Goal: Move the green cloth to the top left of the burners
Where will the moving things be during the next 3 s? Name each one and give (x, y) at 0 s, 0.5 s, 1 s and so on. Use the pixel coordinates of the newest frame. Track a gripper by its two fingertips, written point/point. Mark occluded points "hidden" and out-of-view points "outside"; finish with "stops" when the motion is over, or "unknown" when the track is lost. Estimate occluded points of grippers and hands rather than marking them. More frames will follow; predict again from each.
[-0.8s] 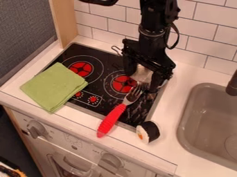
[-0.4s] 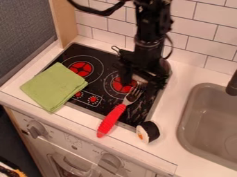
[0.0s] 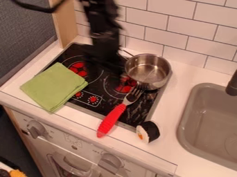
green cloth: (54, 86) (54, 86) (54, 86) (55, 86) (70, 69) (88, 59) (95, 58)
black robot gripper: (93, 79)/(114, 88) (63, 81)/(82, 92) (43, 85)/(61, 98) (46, 87)/(63, 98) (62, 70)/(80, 79) (81, 60)/(99, 67) (86, 51)/(104, 58)

